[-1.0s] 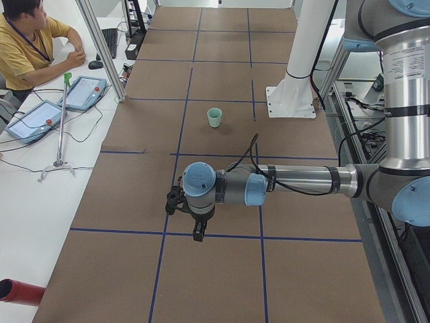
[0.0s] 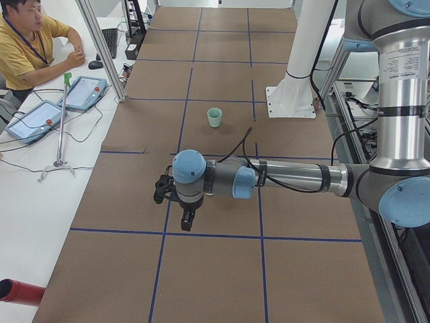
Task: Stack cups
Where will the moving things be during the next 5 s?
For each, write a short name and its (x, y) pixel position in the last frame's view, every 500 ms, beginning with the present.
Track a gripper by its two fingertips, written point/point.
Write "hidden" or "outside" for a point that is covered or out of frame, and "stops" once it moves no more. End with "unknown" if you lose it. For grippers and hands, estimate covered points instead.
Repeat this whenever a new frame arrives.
pale green cup: (210, 186) (210, 186) (210, 186) (210, 186) (210, 186) (208, 175) (205, 159) (202, 127) (202, 106) (207, 104) (211, 105)
black robot gripper: (185, 230)/(188, 224) (190, 215)/(192, 208) (195, 203)/(197, 196) (201, 200)/(202, 193) (208, 197)/(208, 191) (208, 183)/(208, 178) (206, 165)/(206, 161) (205, 131)/(204, 126) (206, 109)/(204, 105) (211, 106)/(209, 103) (215, 107)/(213, 103)

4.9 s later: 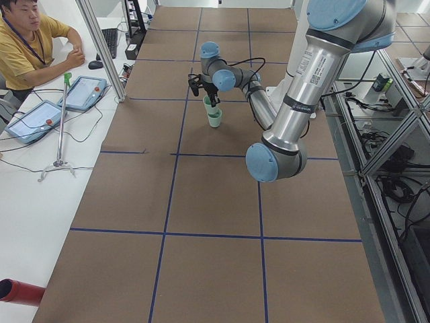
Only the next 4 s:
pale green cup: (210, 105) (212, 109) (213, 112) stops
black robot gripper: (215, 106)/(213, 103) (216, 109)/(214, 106) (218, 111)/(215, 108) (217, 121)/(215, 118) (208, 166)/(208, 162) (199, 211)/(200, 206) (197, 232)/(199, 226) (200, 240)/(201, 234) (202, 248)/(204, 241)

